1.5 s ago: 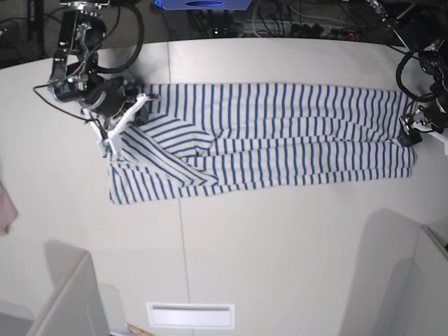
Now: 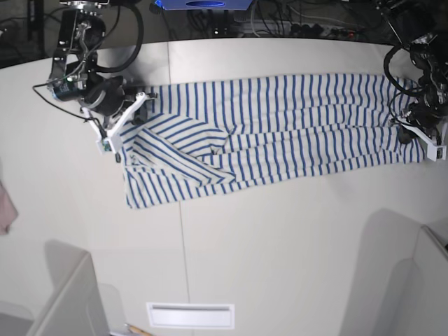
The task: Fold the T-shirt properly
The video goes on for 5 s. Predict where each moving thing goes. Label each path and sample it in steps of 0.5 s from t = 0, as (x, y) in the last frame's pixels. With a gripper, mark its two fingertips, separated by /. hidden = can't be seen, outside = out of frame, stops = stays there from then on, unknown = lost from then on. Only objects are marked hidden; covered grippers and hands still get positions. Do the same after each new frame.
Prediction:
blue and white striped T-shirt: (260, 133) (249, 134) (237, 136) (229, 136) (227, 136) (227, 136) (226, 136) stops
robot's left gripper: (402, 140)/(399, 140) (359, 129)/(355, 128) (324, 153)/(320, 152) (284, 153)/(280, 152) (277, 159)/(273, 158) (277, 159)/(271, 158) (236, 155)/(208, 149) (341, 138)/(341, 138) (413, 101)/(412, 101) (413, 107)/(413, 107) (396, 118)/(396, 118)
robot's right gripper: (143, 125)/(143, 125) (144, 126)/(144, 126) (144, 126)/(144, 126) (146, 129)/(146, 129) (147, 128)/(147, 128) (148, 128)/(147, 128) (147, 126)/(147, 126) (134, 151)/(129, 151) (124, 182)/(103, 170) (151, 161)/(131, 154) (163, 155)/(146, 151)

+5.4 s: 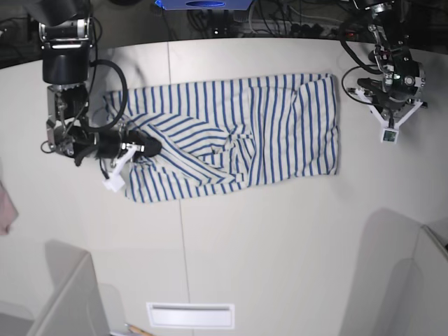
blue and white striped T-shirt: (223, 136) (231, 139) (249, 135) (267, 131) (273, 129) stops
robot's left gripper: (375, 112)/(375, 112) (346, 128)/(346, 128) (315, 135)/(315, 135) (317, 125)/(317, 125) (336, 119)/(335, 119) (395, 98)/(394, 98) (413, 98)/(413, 98) (424, 95)/(423, 95) (437, 86)/(436, 86) stops
robot's right gripper: (156, 149)/(154, 149) (162, 169)/(160, 168) (222, 161)/(220, 161) (275, 149)/(272, 149) (296, 148)/(293, 148) (308, 140)/(277, 141) (331, 105)/(300, 115) (340, 114)/(314, 133) (242, 141)/(242, 141) (256, 155)/(256, 155) (327, 162)/(326, 162)

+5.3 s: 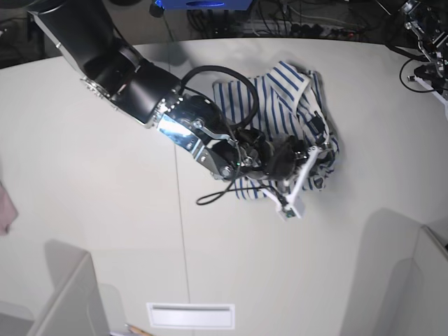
robot's left gripper: (437, 89)/(437, 89) (436, 93)/(435, 93) (436, 94)/(436, 94) (435, 91)/(435, 91) (434, 92)/(434, 92) (422, 98)/(422, 98) (423, 99)/(423, 99) (405, 105)/(405, 105) (391, 117)/(379, 121) (331, 121)/(310, 125) (326, 122)/(313, 126)
robot's right gripper: (315, 175)/(315, 175) (283, 112)/(283, 112) (323, 88)/(323, 88) (287, 181)/(287, 181) (330, 173)/(329, 173) (290, 157)/(290, 157) (307, 83)/(307, 83) (314, 79)/(314, 79) (247, 119)/(247, 119) (242, 113)/(242, 113) (206, 129)/(206, 129)

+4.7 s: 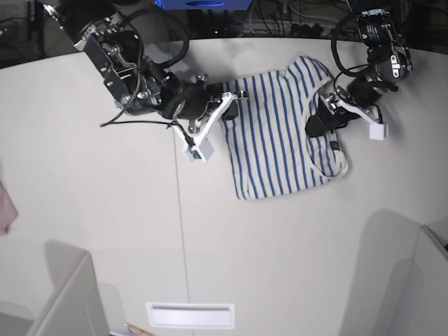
blue and white striped T-shirt: (281, 130) (280, 127) (279, 119) (272, 115) (258, 112) (248, 124) stops
robot's left gripper: (330, 121)/(309, 129) (313, 117)/(310, 117) (312, 132)/(309, 129) (287, 142)/(286, 137) (251, 142)/(251, 138) (247, 152)/(247, 148) (248, 167)/(248, 149) (271, 236)/(263, 192) (337, 169)/(337, 169) (346, 105)/(346, 105) (367, 43)/(366, 43)
robot's right gripper: (233, 118)/(233, 118) (169, 134)/(169, 134) (121, 125)/(121, 125) (91, 106)/(91, 106) (97, 99)/(96, 99) (97, 104)/(97, 104) (98, 103)/(98, 103) (99, 104)/(99, 104) (91, 120)/(91, 120) (104, 101)/(103, 101) (103, 44)/(103, 44)

